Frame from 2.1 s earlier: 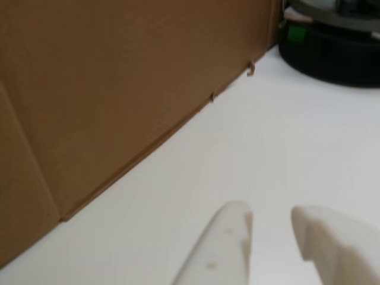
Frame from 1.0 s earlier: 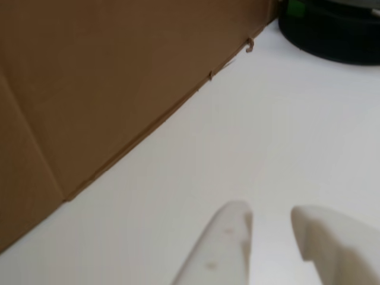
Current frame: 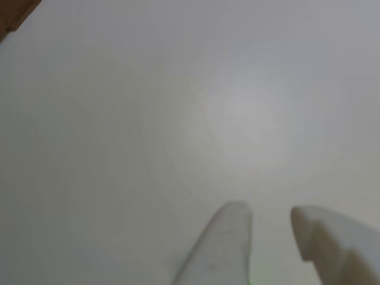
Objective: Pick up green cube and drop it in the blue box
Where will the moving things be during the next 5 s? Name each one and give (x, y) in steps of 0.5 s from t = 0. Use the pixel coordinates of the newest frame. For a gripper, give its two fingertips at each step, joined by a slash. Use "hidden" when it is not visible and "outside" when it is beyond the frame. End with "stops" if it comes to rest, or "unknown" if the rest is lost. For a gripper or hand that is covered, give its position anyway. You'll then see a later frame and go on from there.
green cube: (227, 283) (219, 261) (223, 225) (236, 189) (236, 183) (206, 175) (200, 170) (221, 153) (247, 134) (260, 131) (252, 153)
white gripper: (242, 205)/(296, 210) (242, 205)/(296, 210) (242, 205)/(296, 210) (242, 205)/(297, 210) (242, 205)/(313, 207) (242, 205)/(325, 206) (242, 205)/(369, 204) (242, 205)/(379, 205) (242, 205)/(379, 208) stops

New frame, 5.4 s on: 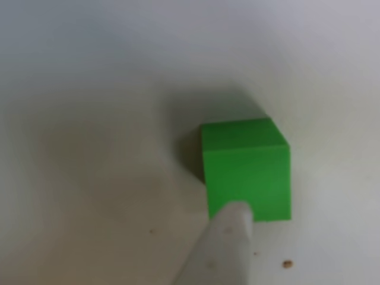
green cube: (246, 170) (272, 163) (321, 151) (321, 180) (324, 211) (332, 235) (326, 235) (321, 236) stops
white gripper: (242, 205)/(379, 211) (242, 205)/(379, 211) (242, 205)/(379, 211) (242, 205)/(379, 211) (242, 205)/(379, 211) (242, 205)/(379, 210) (242, 205)/(376, 206) (242, 205)/(371, 204) (241, 205)/(368, 204) stops

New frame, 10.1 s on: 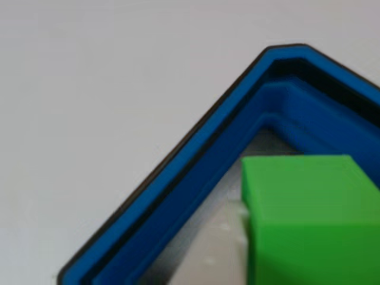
green cube: (318, 236) (319, 236) (319, 236) (281, 261) (235, 271) (216, 222) (227, 149) (237, 75) (241, 72) (252, 97) hidden
white gripper: (240, 204)/(367, 204) (240, 204)/(367, 204) (241, 204)/(367, 204) (241, 204)/(374, 206) (241, 204)/(379, 208) stops

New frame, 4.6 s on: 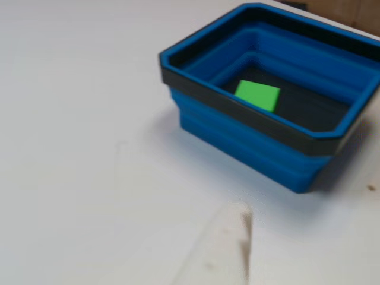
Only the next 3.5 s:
white gripper: (242, 205)/(379, 208) (242, 205)/(379, 208) (242, 205)/(373, 206) (242, 205)/(338, 206) (242, 205)/(303, 209) stops

